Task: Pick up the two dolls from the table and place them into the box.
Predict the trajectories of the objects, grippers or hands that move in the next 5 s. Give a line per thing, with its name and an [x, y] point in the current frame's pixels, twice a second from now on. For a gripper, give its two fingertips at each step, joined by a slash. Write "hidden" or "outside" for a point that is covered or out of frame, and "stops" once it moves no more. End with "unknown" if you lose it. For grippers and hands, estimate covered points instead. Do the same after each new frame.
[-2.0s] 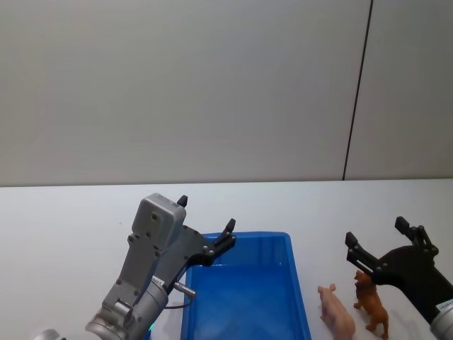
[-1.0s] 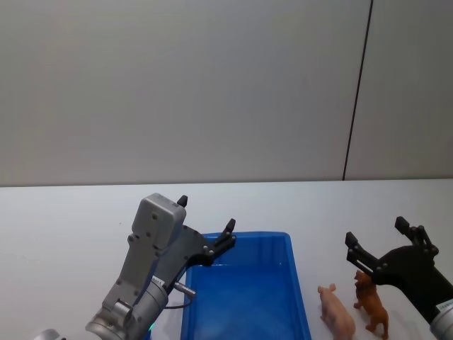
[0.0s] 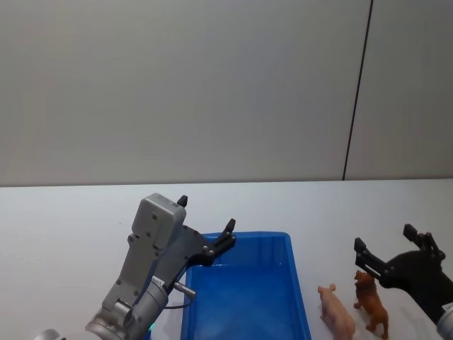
brown toy lion: [371, 302] [371, 302] [371, 302] [372, 302] [373, 301] [368, 291] [353, 254] [310, 235] [259, 277] [237, 282] [237, 282]
robot's right gripper: [357, 243]/[404, 229] [368, 268]/[413, 254] [375, 287]/[419, 272] [367, 302]/[408, 287] [368, 311]/[392, 302] [371, 307]/[383, 302] [360, 265]/[372, 259] [310, 249]/[321, 242] [258, 252]/[272, 244] [242, 256]/[271, 239] [268, 258]/[307, 236]

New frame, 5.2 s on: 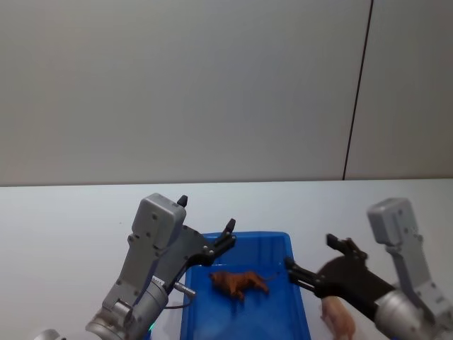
pink toy pig: [337, 314] [337, 314] [337, 314] [337, 314] [336, 313] [333, 303] [321, 270] [280, 279] [234, 313] [217, 322] [217, 322]
robot's right gripper: [287, 262]/[327, 240] [321, 287]/[363, 266] [332, 314]/[374, 295] [329, 322]/[370, 303] [320, 319]/[349, 306] [322, 315]/[336, 309] [314, 276]/[329, 269] [274, 244]/[289, 236] [249, 251]/[281, 235] [277, 247]/[318, 230] [327, 243]/[372, 231]

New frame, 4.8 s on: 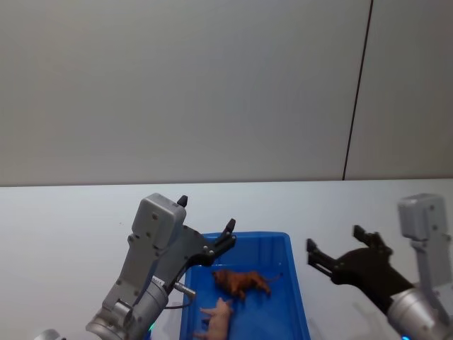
round blue toy: [135, 329] [135, 329] [135, 329] [135, 329] [135, 329] [135, 329] [135, 329] [136, 323] [152, 292] [190, 280] [220, 297]
robot's left gripper: [184, 199]/[229, 222] [181, 201]/[226, 223] [153, 217]/[200, 235] [126, 246]/[173, 259] [113, 273]/[159, 284] [112, 293]/[156, 303] [122, 311]/[147, 317] [129, 314]/[141, 317] [146, 280]/[153, 282] [186, 245]/[192, 248] [223, 227]/[249, 244]
robot's right gripper: [310, 244]/[354, 230] [340, 243]/[387, 232] [349, 243]/[396, 232] [351, 243]/[399, 232] stops

